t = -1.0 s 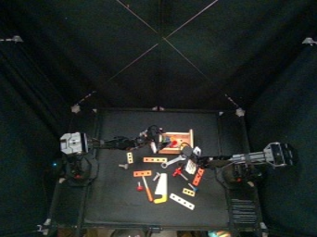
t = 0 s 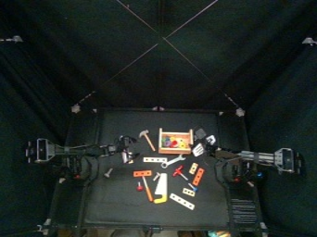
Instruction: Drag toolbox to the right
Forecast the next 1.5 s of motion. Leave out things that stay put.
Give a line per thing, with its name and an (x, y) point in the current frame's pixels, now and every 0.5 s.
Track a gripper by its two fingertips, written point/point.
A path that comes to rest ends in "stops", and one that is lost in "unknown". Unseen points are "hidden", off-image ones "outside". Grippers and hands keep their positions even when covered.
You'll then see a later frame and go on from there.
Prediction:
gray toy bolt: (108, 173) (107, 172) (113, 174) (116, 174)
left gripper: (139, 154)/(137, 141) (134, 163)/(133, 150) (134, 165)/(133, 154) (134, 165)/(133, 154)

